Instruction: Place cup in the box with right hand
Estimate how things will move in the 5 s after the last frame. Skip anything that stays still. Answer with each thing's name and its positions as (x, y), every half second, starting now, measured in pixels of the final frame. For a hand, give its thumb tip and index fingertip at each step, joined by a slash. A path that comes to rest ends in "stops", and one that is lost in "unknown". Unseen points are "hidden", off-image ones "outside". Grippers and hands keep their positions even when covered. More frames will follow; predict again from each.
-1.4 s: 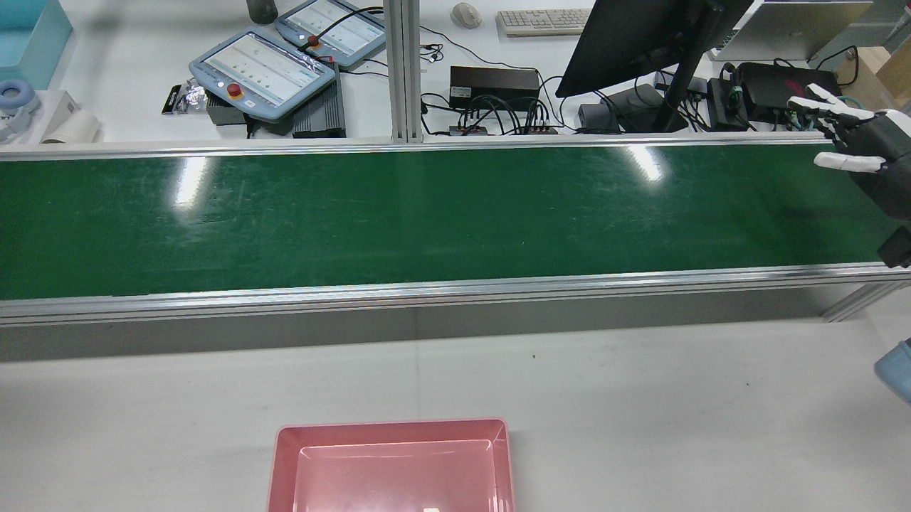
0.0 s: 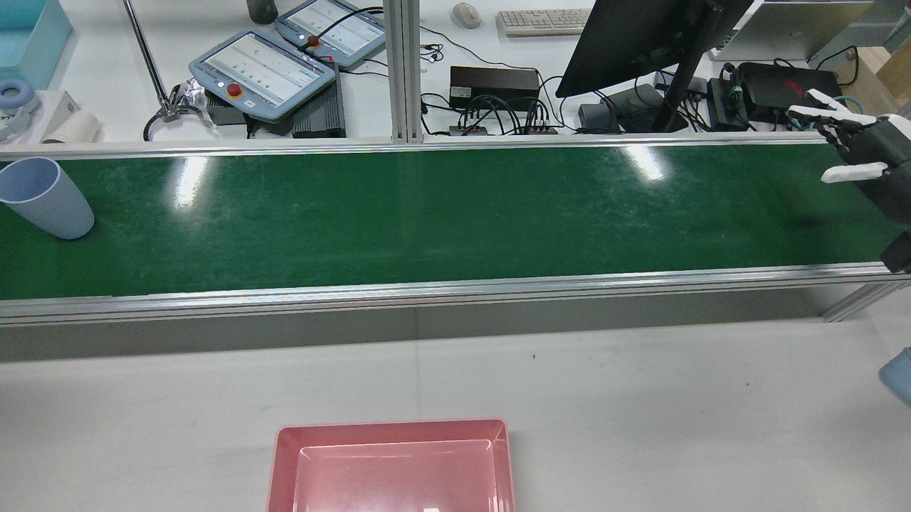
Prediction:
light blue plastic cup: (46, 198) (130, 195) (214, 192) (294, 189) (373, 186) (456, 184) (535, 182) (608, 180) (662, 179) (717, 178) (767, 158)
right robot hand: (823, 178)/(790, 107) (815, 168)/(789, 106) (806, 158)/(789, 104) (806, 163)/(788, 103) (810, 180)/(783, 107) (800, 188)/(767, 116) (782, 195)/(747, 123) (764, 192)/(736, 126) (758, 194)/(727, 129) (744, 197)/(716, 136) (744, 181)/(731, 140)

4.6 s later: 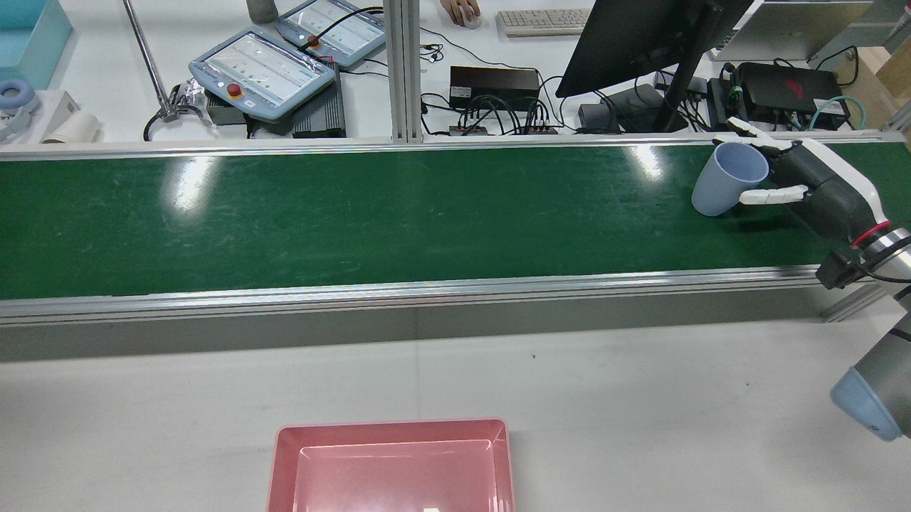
light blue plastic cup: (729, 178) (778, 151) (811, 111) (713, 157) (612, 218) (509, 333) (458, 442) hidden hidden hidden hidden
right robot hand: (740, 198)/(713, 138) (746, 176)/(736, 139) (775, 137)/(760, 96) (675, 193)/(652, 147) (578, 261)/(545, 213) (486, 379)/(444, 326) (462, 477)/(391, 389) (506, 421)/(432, 325) (582, 274)/(524, 192) (742, 145)/(689, 67) (750, 124)/(712, 51)

